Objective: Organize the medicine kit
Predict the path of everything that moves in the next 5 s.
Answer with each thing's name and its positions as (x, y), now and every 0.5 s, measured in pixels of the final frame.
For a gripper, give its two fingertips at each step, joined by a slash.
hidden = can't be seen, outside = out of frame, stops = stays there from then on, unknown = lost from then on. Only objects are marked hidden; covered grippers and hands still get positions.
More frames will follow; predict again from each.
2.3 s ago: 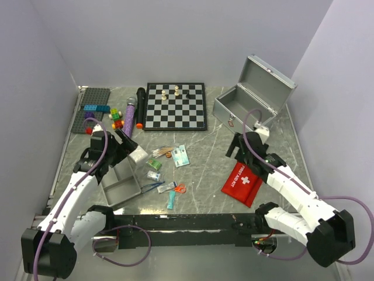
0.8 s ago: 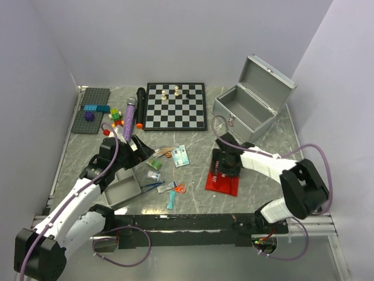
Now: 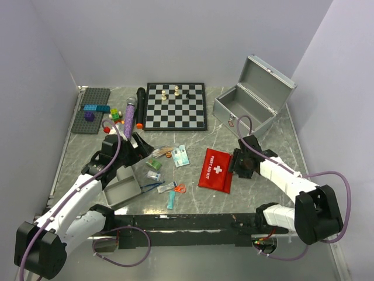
red first aid pouch: (216, 170) (216, 170) (209, 165) (196, 170) (183, 175) (180, 179) (182, 181) (177, 169) (176, 152) (173, 138) (170, 131)
robot's left gripper: (138, 156)/(153, 149) (138, 156)/(153, 148) (138, 154)/(153, 146) (150, 142)/(162, 142) (163, 150)/(168, 160) (171, 154)/(174, 162) (177, 163)/(177, 164) (174, 153)/(174, 153) (164, 143)/(164, 143) (151, 132)/(151, 132) (151, 132)/(151, 132)
robot's right gripper: (229, 172)/(239, 175) (227, 173)/(232, 174) (222, 163)/(222, 163) (197, 156)/(197, 156) (195, 168)/(195, 168) (192, 171)/(192, 171) (193, 172)/(193, 172) (191, 164)/(202, 150) (192, 147)/(204, 143) (182, 145)/(188, 147) (178, 132)/(177, 136)

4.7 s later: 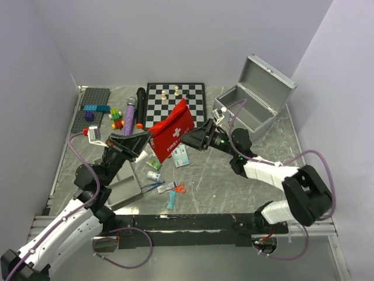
red first aid pouch: (171, 131) (169, 132) (173, 140) (180, 161) (183, 170) (182, 169) (179, 167) (176, 162) (164, 144) (159, 140) (157, 141)
robot's left gripper: (151, 131)/(151, 131) (151, 133)/(151, 133) (134, 128)/(144, 129) (153, 138)/(162, 147) (166, 154)/(164, 165) (167, 156)/(162, 171) (171, 164)/(170, 170) (168, 157)/(168, 157) (159, 140)/(159, 140) (153, 136)/(153, 136) (153, 139)/(153, 139)
robot's right gripper: (180, 136)/(182, 140) (178, 133)/(178, 134) (188, 137)/(188, 137) (195, 160)/(195, 160) (199, 165)/(199, 165) (197, 165)/(197, 165) (196, 164)/(196, 164) (192, 157)/(191, 150) (180, 144)/(194, 139) (168, 141)/(184, 138) (157, 141)/(173, 139)

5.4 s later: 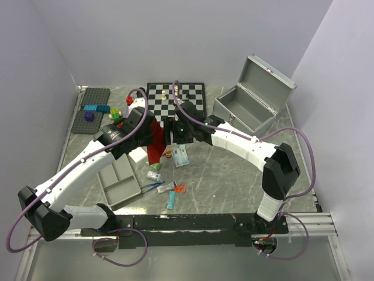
red first aid pouch: (155, 141) (151, 146) (142, 147) (137, 148) (137, 148) (137, 149) (137, 149) (136, 149) (135, 149) (134, 149) (140, 148)
small white bandage roll: (154, 176) (154, 176) (154, 176) (154, 176) (154, 176) (154, 176) (154, 176) (154, 176) (154, 176) (153, 175) (157, 167)
robot's left gripper: (148, 137)/(148, 137) (142, 140)/(142, 140) (134, 137)/(134, 137) (125, 142)/(125, 142) (130, 141)/(130, 141) (129, 143)/(129, 143) (129, 144)/(129, 144) (129, 144)/(129, 144) stops
robot's right gripper: (163, 143)/(177, 142) (164, 144)/(179, 143) (176, 150)/(191, 147) (173, 148)/(185, 146) (167, 144)/(177, 146) (167, 146)/(178, 149) (170, 145)/(173, 145) (173, 146)/(183, 147) (151, 175)/(162, 167) (152, 180)/(162, 172) (156, 179)/(159, 177)

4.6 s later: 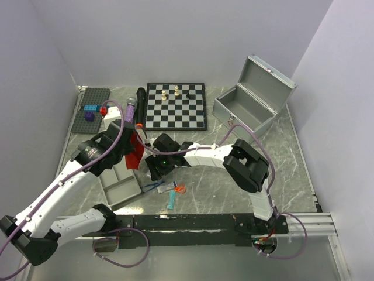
red first aid pouch: (134, 149) (143, 147) (152, 145) (160, 144) (163, 145) (166, 146) (165, 146) (163, 147) (144, 139) (128, 137) (124, 139)
small white bandage roll: (153, 175) (159, 164) (165, 152) (169, 145) hidden hidden hidden (161, 144) (142, 136) (125, 133) (121, 135)
robot's left gripper: (126, 143)/(126, 143) (128, 143)/(128, 143) (146, 140)/(146, 140) (154, 141)/(154, 141) (157, 142)/(157, 142) (161, 143)/(161, 143) (162, 144)/(162, 144) (156, 144)/(156, 144) (133, 136)/(133, 136) (116, 134)/(116, 134) (113, 137)/(113, 137)
robot's right gripper: (152, 180)/(160, 174) (163, 178)/(165, 176) (170, 154)/(172, 153) (168, 151)/(170, 150) (166, 146)/(168, 146) (164, 140)/(166, 141) (159, 140)/(169, 142) (164, 135)/(178, 135) (174, 163)/(185, 159) (150, 168)/(163, 159) (149, 168)/(161, 158)

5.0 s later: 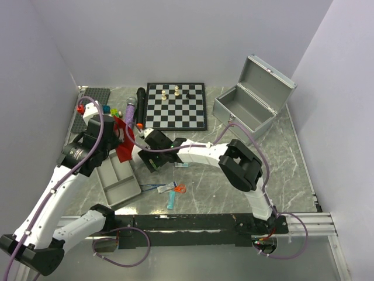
red first aid pouch: (124, 139) (123, 142) (127, 144) (145, 143) (163, 146) (164, 145) (165, 144) (164, 144) (151, 144) (128, 141) (126, 142)
small white bandage roll: (121, 135) (121, 138) (125, 140) (143, 139) hidden hidden hidden (164, 143) (151, 142) (126, 138) (124, 140)
small green box: (154, 164) hidden hidden (168, 155) (167, 145) (167, 141) (165, 140) hidden hidden hidden hidden
robot's left gripper: (113, 137)/(113, 137) (113, 139)/(113, 139) (118, 142)/(118, 142) (136, 140)/(136, 140) (157, 144)/(157, 144) (159, 141)/(159, 141) (160, 140)/(160, 140) (156, 140)/(156, 140) (139, 142)/(139, 142) (117, 138)/(117, 138) (116, 141)/(116, 141)
robot's right gripper: (149, 168)/(162, 158) (151, 167)/(160, 160) (162, 171)/(168, 167) (169, 159)/(175, 155) (165, 150)/(171, 148) (166, 148)/(173, 145) (161, 147)/(173, 143) (171, 139)/(185, 134) (177, 148)/(190, 145) (164, 150)/(173, 148) (163, 156)/(171, 154)

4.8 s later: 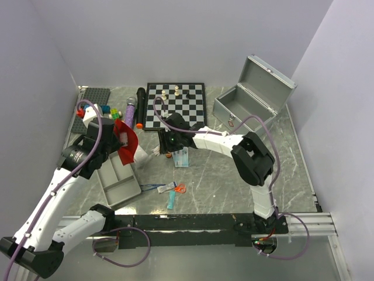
red first aid pouch: (126, 142) (126, 143) (127, 144) (128, 144) (129, 144) (129, 145) (129, 145) (129, 145) (136, 146) (150, 148) (163, 153)
small white bandage roll: (123, 139) (124, 141) (125, 142) (126, 142) (127, 142) (128, 143) (128, 144) (128, 144) (136, 145) (151, 147) hidden
robot's left gripper: (116, 140)/(116, 140) (117, 141)/(117, 141) (117, 142)/(117, 142) (119, 143)/(119, 143) (119, 142)/(119, 142) (120, 143)/(120, 143) (120, 144)/(120, 144) (120, 144)/(120, 144) (125, 144)/(125, 144) (141, 144)/(141, 144) (158, 149)/(158, 149)
robot's right gripper: (160, 152)/(169, 150) (164, 157)/(173, 155) (163, 158)/(172, 155) (164, 159)/(173, 156) (167, 162)/(177, 157) (165, 166)/(177, 159) (165, 164)/(174, 159) (167, 162)/(174, 159) (172, 163)/(176, 161) (176, 153)/(180, 151) (166, 156)/(170, 153)

